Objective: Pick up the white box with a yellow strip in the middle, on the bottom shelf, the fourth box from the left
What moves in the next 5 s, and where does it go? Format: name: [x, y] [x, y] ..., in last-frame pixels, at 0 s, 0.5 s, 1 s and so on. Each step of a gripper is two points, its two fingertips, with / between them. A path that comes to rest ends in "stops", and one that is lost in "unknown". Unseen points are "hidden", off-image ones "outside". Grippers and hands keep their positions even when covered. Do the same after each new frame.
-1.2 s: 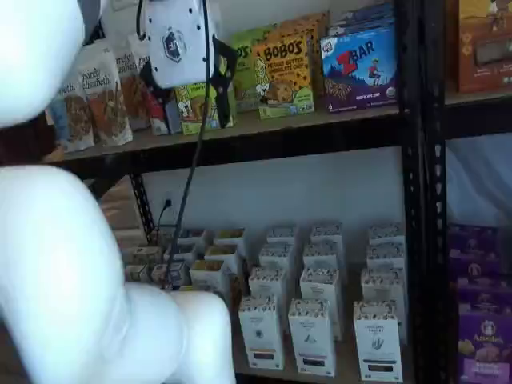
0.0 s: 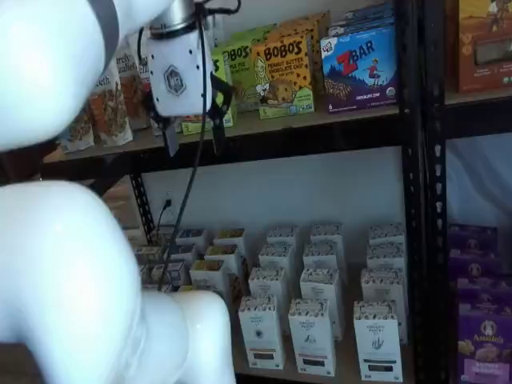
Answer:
gripper: [175, 147]/[218, 145] [181, 190]/[221, 188] [186, 218]/[224, 217] [194, 246]/[229, 245] [201, 272]/[234, 271] [207, 289]/[238, 288] [213, 299]/[243, 299] [218, 304]/[246, 303] [219, 305]/[248, 305] [221, 303]/[249, 303] [226, 298]/[253, 297]

